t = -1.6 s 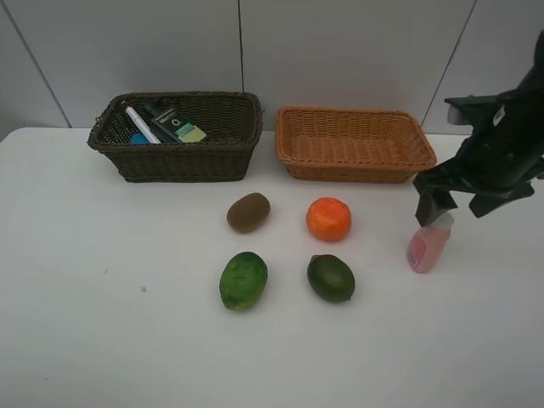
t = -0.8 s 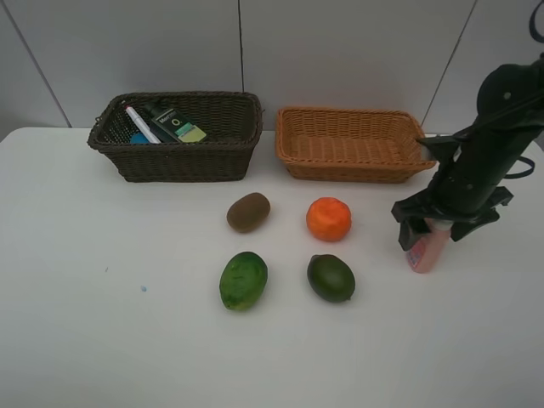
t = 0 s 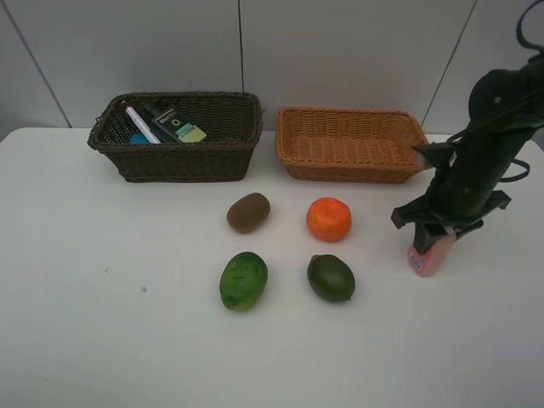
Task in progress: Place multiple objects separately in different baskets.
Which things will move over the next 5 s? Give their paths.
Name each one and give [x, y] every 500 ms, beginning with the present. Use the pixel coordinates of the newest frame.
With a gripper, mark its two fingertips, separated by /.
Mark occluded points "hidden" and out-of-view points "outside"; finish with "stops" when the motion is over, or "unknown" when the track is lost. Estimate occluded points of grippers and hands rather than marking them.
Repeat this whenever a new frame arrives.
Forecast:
pink bottle with white cap: [432, 248] [368, 176] [303, 103] [251, 104] [239, 108] [215, 132] [220, 134] stops
black robot gripper: [421, 253]/[448, 241] [357, 179]/[384, 168] [292, 105]/[320, 95] [241, 108]/[264, 100] [224, 94]/[255, 89] [217, 98]/[258, 97] [271, 99]/[318, 93] [312, 146]/[359, 132] [314, 232]/[359, 208] [310, 228]/[353, 203] [321, 227]/[360, 205]

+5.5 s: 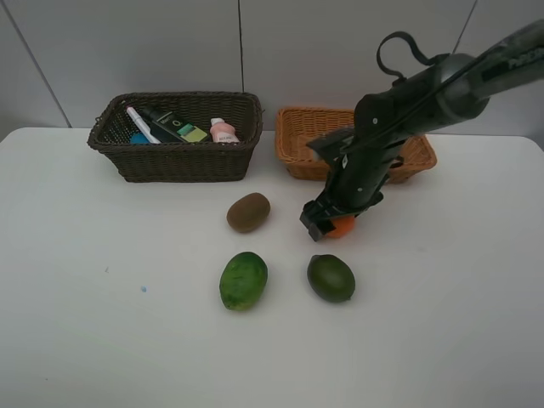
orange: [334, 218] [336, 198] [357, 152] [394, 95] [354, 141] [304, 138] [307, 149] stops
black robot gripper: [316, 240]/[353, 214] [322, 226]/[356, 201] [343, 181]/[376, 161] [378, 110]/[416, 101] [378, 127]/[422, 124] [385, 129]/[435, 127] [365, 164]/[421, 152] [315, 262]/[367, 229] [307, 290]/[355, 255] [311, 298]/[352, 264] [316, 305]/[350, 272]

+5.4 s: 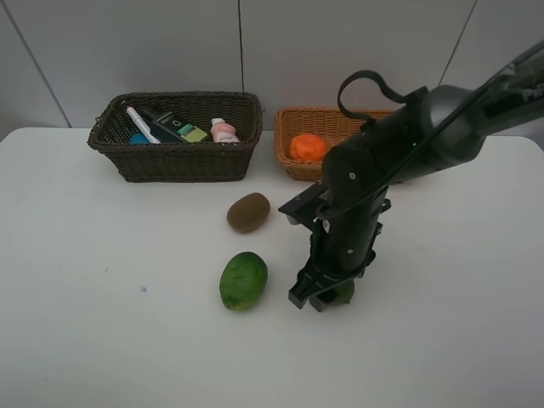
dark green lime: [332, 282] [372, 168] [401, 107] [380, 119] [344, 146] [340, 147] stops
black robot gripper: [320, 310]/[348, 280] [351, 188]/[388, 173] [378, 119]/[416, 114] [374, 120]/[415, 117] [362, 134]/[409, 132] [278, 189]/[326, 168] [225, 230]/[260, 197] [231, 232]/[276, 206] [245, 230]/[308, 218] [228, 236]/[294, 248] [197, 251]/[265, 269]

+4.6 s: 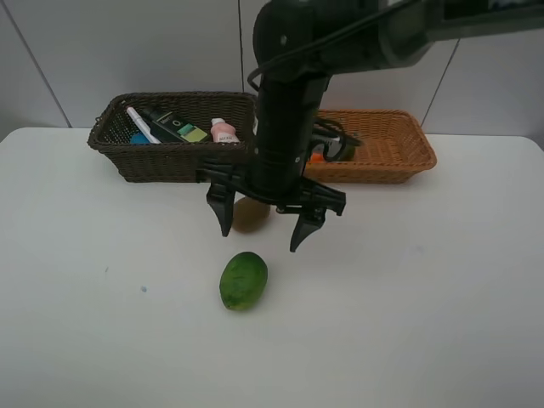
green mango: [243, 280] [243, 280] [242, 280] [240, 280] [240, 279] [241, 277] [277, 229] [314, 180] [376, 139] [391, 139] [371, 152]
black robot gripper: [225, 236]/[292, 252] [195, 253]/[262, 270] [195, 265]/[261, 280] [196, 280]/[260, 292] [207, 296]/[269, 304] [209, 294]/[268, 299] [247, 245]/[300, 248] [285, 196]/[333, 197] [349, 152]/[391, 155] [386, 138]/[427, 141] [357, 155]/[401, 158]

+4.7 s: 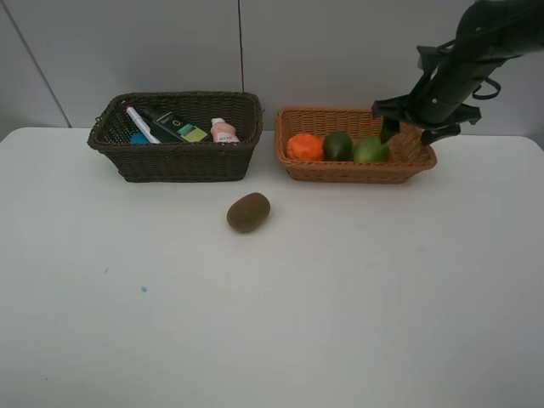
brown kiwi: [248, 212] [248, 212] [248, 212] [248, 212] [248, 212] [248, 212] [248, 212] [248, 212] [250, 217] [257, 218] [329, 160]
black robot gripper: [382, 143]/[424, 145] [337, 165]/[382, 168] [291, 187]/[340, 192] [252, 204]/[302, 213] [239, 204]/[284, 221] [226, 203]/[265, 230] [222, 204]/[260, 232] [223, 208]/[259, 235] [228, 216]/[260, 235] [236, 228]/[276, 227] [309, 174]/[346, 161]

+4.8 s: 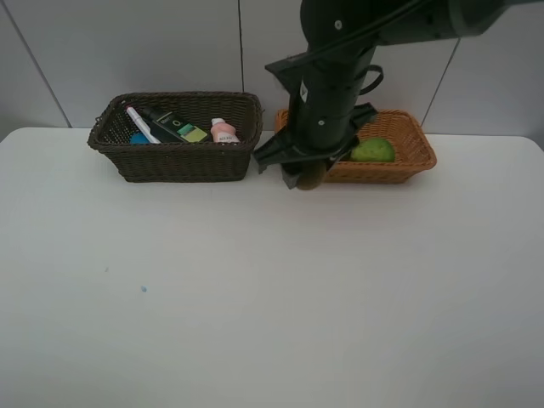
brown kiwi: [312, 172] [367, 136] [398, 127] [394, 146] stops
black robot gripper: [290, 188]/[328, 173] [348, 144]/[385, 137] [383, 124]/[424, 121] [402, 133]/[454, 129] [466, 138]/[518, 134] outside outside outside outside outside outside

